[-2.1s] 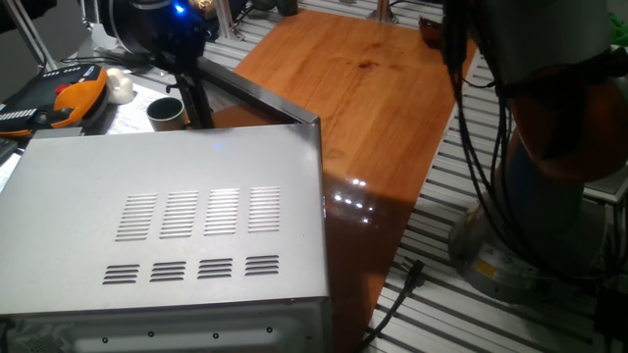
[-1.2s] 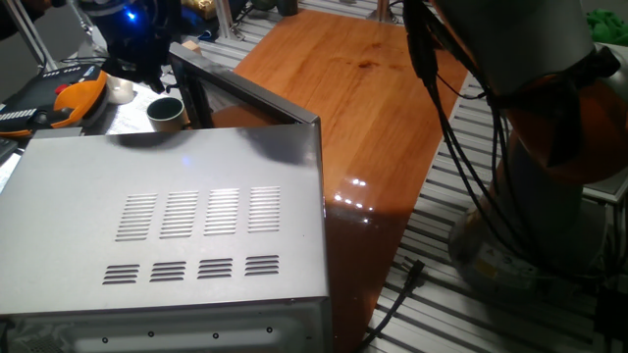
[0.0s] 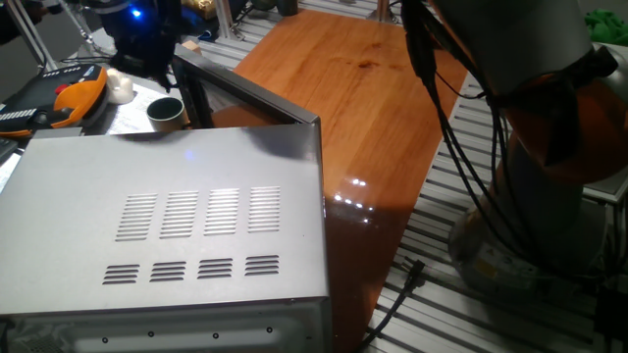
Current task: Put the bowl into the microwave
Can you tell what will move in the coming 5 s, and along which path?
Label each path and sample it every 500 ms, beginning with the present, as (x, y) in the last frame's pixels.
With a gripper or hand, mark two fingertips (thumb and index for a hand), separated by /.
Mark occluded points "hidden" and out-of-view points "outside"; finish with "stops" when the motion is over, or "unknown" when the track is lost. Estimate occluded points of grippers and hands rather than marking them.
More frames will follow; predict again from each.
microwave door: (252, 114) (255, 112) (264, 108) (274, 105) stops
black robot gripper: (167, 92)/(171, 90) (187, 76)/(191, 74) (209, 64)/(212, 62) (227, 54)/(230, 52) (231, 51)/(234, 49) (197, 64)/(201, 62) (181, 73)/(186, 71) (170, 81)/(175, 79) (159, 88)/(164, 87) stops

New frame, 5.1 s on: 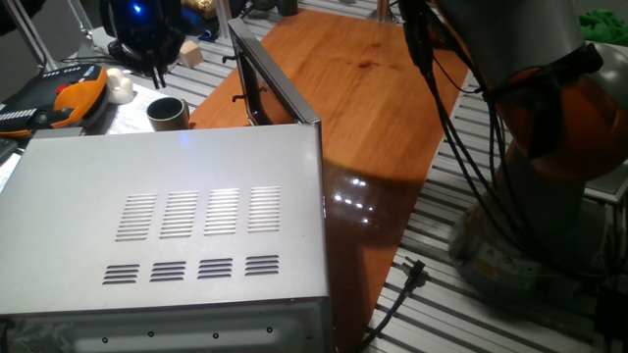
black robot gripper: (157, 88)/(164, 87) (148, 91)/(165, 89) (148, 90)/(167, 89) (152, 92)/(170, 91) (157, 93)/(167, 93) (159, 93)/(163, 93) (155, 92)/(169, 92) (155, 88)/(182, 88) (158, 89)/(182, 90) (160, 92)/(185, 94) (161, 95)/(187, 97)

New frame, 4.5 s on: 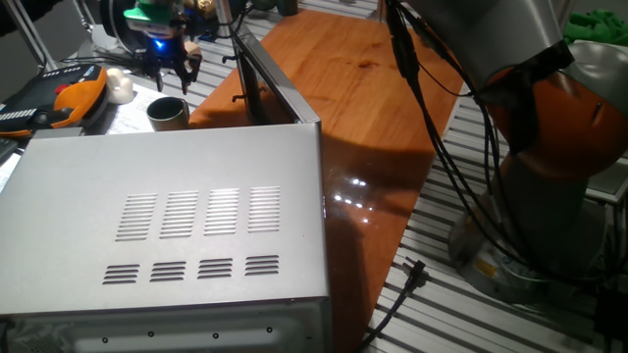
dark green cup: (169, 116) (169, 116) (169, 116) (169, 116) (171, 116) (173, 116) (173, 114) (173, 112) (172, 112) (168, 119) (165, 131)
black robot gripper: (160, 92)/(185, 94) (161, 95)/(187, 97) (163, 98)/(188, 100) (164, 100)/(188, 102) (168, 101)/(187, 102) (173, 102)/(186, 102) (172, 100)/(184, 100) (170, 99)/(182, 98) (167, 99)/(180, 97) (162, 106)/(176, 104) (157, 120)/(172, 117)
human hand: outside outside outside (316, 39)/(295, 52) (309, 45)/(289, 51) (302, 50)/(282, 49) (313, 41)/(297, 40) (329, 29)/(317, 28) (341, 20)/(334, 19) outside (344, 22)/(336, 20)

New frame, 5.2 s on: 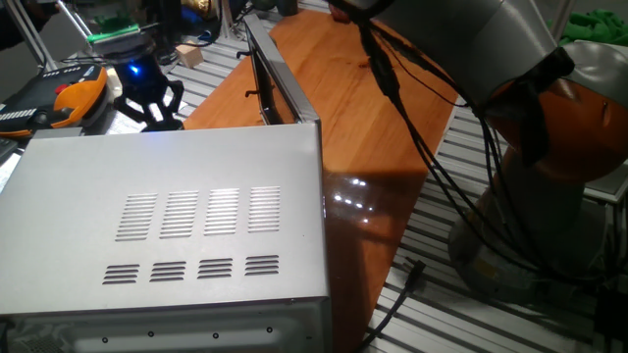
black robot gripper: (155, 126)/(170, 123) (158, 132)/(173, 129) (160, 139)/(175, 136) (162, 147)/(179, 144) (160, 151)/(181, 148) (151, 149)/(180, 145) (143, 147)/(180, 143) (142, 146)/(181, 142) (145, 147)/(183, 143) (147, 148)/(185, 144) (154, 149)/(183, 146)

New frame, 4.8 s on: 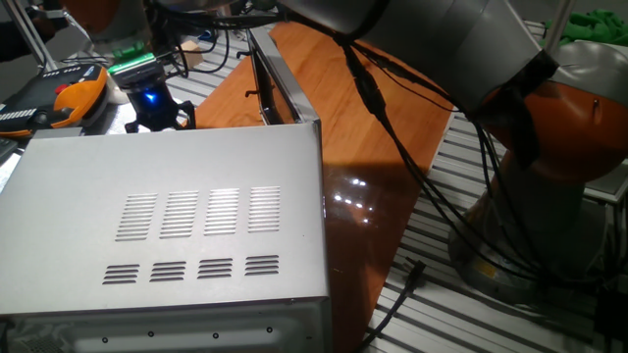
black robot gripper: (148, 149)/(186, 145) (163, 150)/(179, 147) (164, 143)/(180, 140) (165, 139)/(181, 136) (162, 140)/(178, 137) (160, 140)/(176, 137) (160, 140)/(176, 137) (161, 140)/(176, 137) (161, 140)/(177, 137) (163, 138)/(179, 135) (171, 147)/(186, 144)

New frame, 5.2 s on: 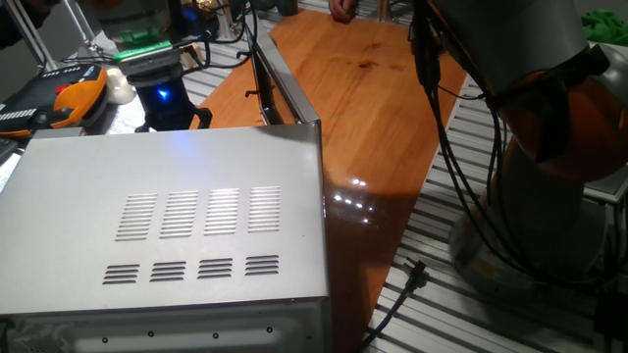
black robot gripper: (174, 150)/(189, 147) (178, 164)/(193, 161) (178, 170)/(194, 167) (177, 177)/(193, 174) (176, 180)/(192, 177) (174, 181)/(189, 178) (173, 182)/(189, 179) (171, 183)/(186, 180) (169, 183)/(185, 180) stops

